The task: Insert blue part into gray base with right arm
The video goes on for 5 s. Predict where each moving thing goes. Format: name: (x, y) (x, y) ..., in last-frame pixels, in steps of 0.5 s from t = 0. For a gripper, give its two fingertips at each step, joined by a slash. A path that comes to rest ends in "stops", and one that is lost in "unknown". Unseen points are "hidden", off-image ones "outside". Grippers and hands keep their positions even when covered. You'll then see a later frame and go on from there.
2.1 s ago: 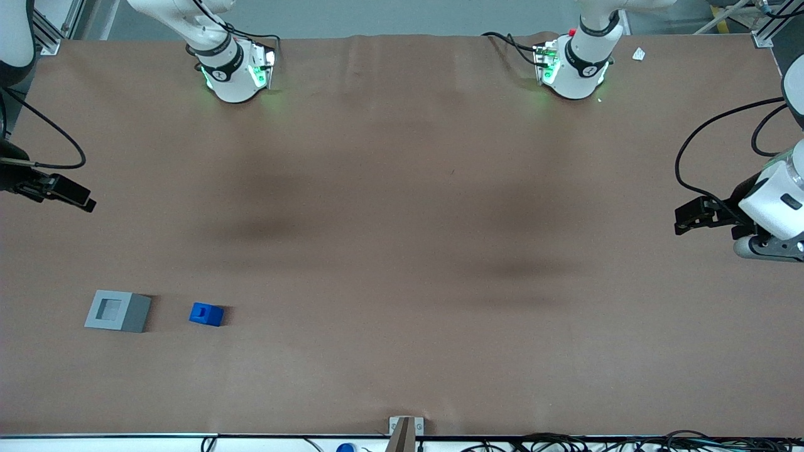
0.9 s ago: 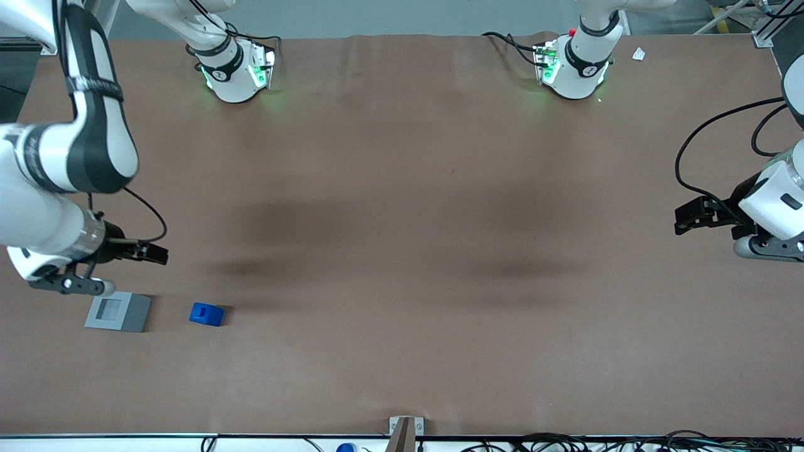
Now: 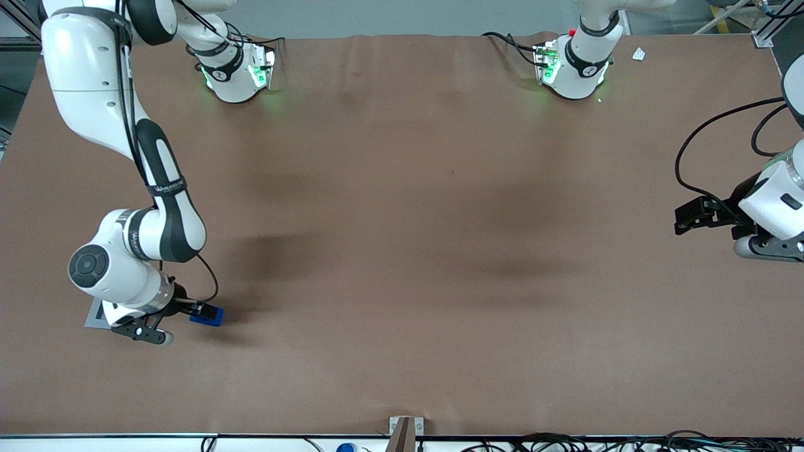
blue block: (206, 314) (207, 315) (185, 308) (127, 305) (100, 304) (100, 307) (99, 308) stops
gripper: (182, 308)/(213, 316) (197, 314)/(213, 319) (176, 307)/(195, 311) (108, 306)/(127, 308) (86, 304)/(105, 306) (87, 308)/(106, 310) stops

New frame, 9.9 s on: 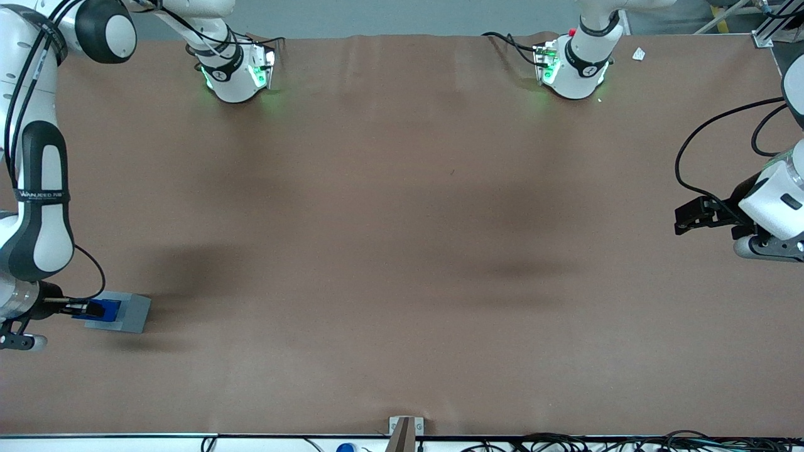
gripper: (84, 311)/(103, 313) (85, 312)/(104, 314) (86, 311)/(104, 314) (86, 310)/(104, 313) (86, 310)/(104, 312) (86, 310)/(104, 312) (91, 306)/(109, 308) (92, 305)/(111, 308) (73, 308)/(107, 312) (20, 277)/(63, 279) (46, 211)/(94, 214)

